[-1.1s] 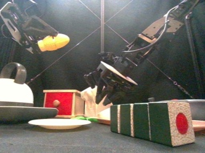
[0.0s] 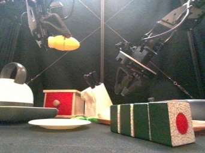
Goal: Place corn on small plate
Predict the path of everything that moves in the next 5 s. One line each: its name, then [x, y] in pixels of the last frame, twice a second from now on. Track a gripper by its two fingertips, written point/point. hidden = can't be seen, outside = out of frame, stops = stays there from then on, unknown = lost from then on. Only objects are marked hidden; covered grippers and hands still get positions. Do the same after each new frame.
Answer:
yellow toy corn: [64, 43] [64, 51] [64, 58] [64, 68] [64, 80] [63, 97] [58, 105] [65, 114] [62, 114] [60, 114] [57, 114]
robot's left gripper: [71, 49]/[70, 33] [74, 56]/[74, 45] [70, 58]/[75, 53] [72, 69]/[85, 67] [63, 78]/[82, 78] [59, 93]/[85, 93] [55, 99]/[83, 99] [54, 99]/[84, 99] [54, 99]/[82, 99] [62, 100]/[90, 99] [61, 97]/[89, 97]
robot's right gripper: [116, 87]/[127, 91] [132, 86]/[142, 89] [132, 86]/[143, 89] [135, 86]/[146, 89] [141, 87]/[151, 91] [145, 89]/[155, 92] stops

